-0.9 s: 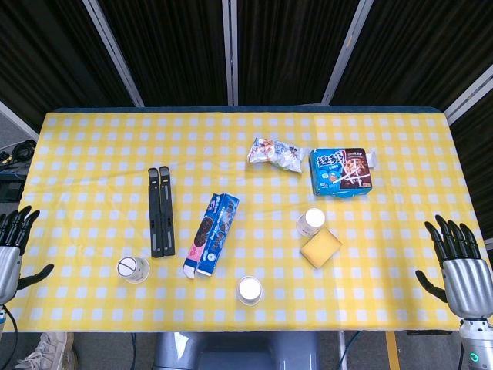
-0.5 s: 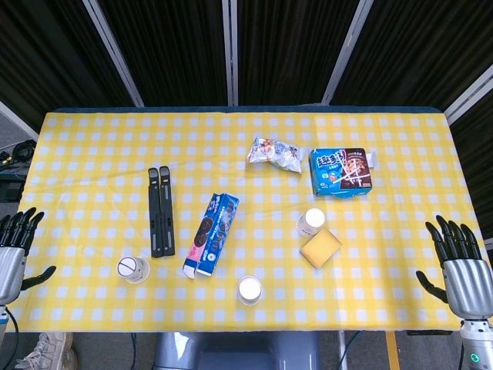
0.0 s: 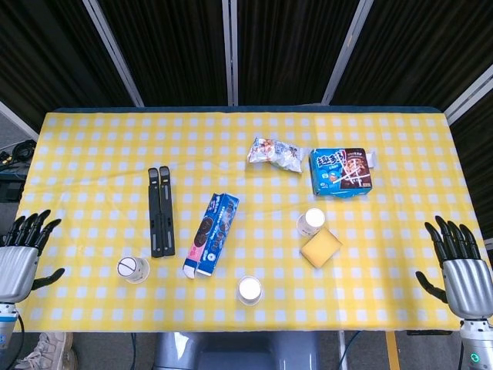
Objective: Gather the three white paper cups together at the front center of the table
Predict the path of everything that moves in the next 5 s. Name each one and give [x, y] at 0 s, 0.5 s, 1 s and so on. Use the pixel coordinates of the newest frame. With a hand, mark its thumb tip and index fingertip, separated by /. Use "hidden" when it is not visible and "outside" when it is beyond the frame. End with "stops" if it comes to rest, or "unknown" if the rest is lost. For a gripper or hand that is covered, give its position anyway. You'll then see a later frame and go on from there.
white paper cup with black line: [133, 269] [133, 269] [136, 268] [141, 268] [167, 268] [206, 280] [219, 287] [224, 289] stops
left robot hand: [63, 270]/[60, 220] [93, 273]/[101, 237] [120, 275]/[132, 243] [129, 275]/[140, 250] [155, 276]/[167, 254] [194, 285]/[209, 265] [209, 291]/[225, 273] [212, 293]/[229, 271] [189, 289]/[212, 249] [121, 274]/[129, 228] [90, 267]/[92, 218]
right robot hand: [418, 272]/[426, 224] [419, 271]/[429, 222] [421, 271]/[432, 221] [422, 271]/[433, 221] [425, 270]/[439, 221] [432, 268]/[449, 218] [433, 268]/[450, 218] [432, 269]/[450, 218] [425, 269]/[440, 218] [395, 264]/[400, 213] [349, 246]/[344, 201]

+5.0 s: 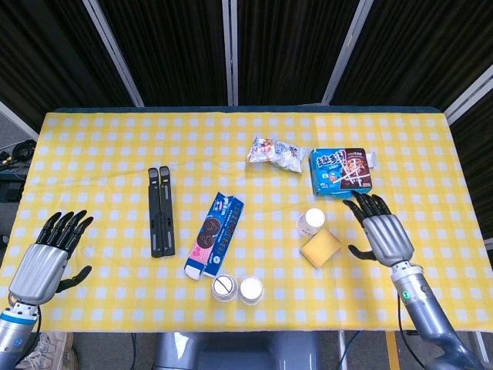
white paper cup: [310, 222] [310, 222] [310, 222] [308, 222] [285, 226] [261, 253] [255, 277] [254, 284] [250, 285] [245, 287] [240, 286]
right robot hand: [349, 246]/[344, 201] [329, 236]/[323, 201] [319, 230]/[314, 204] [315, 228]/[310, 207] [296, 233]/[287, 210] [277, 261]/[262, 237] [272, 283]/[255, 260] [270, 289]/[253, 267] [265, 289]/[248, 268] [260, 291]/[243, 270] [259, 294]/[240, 269]

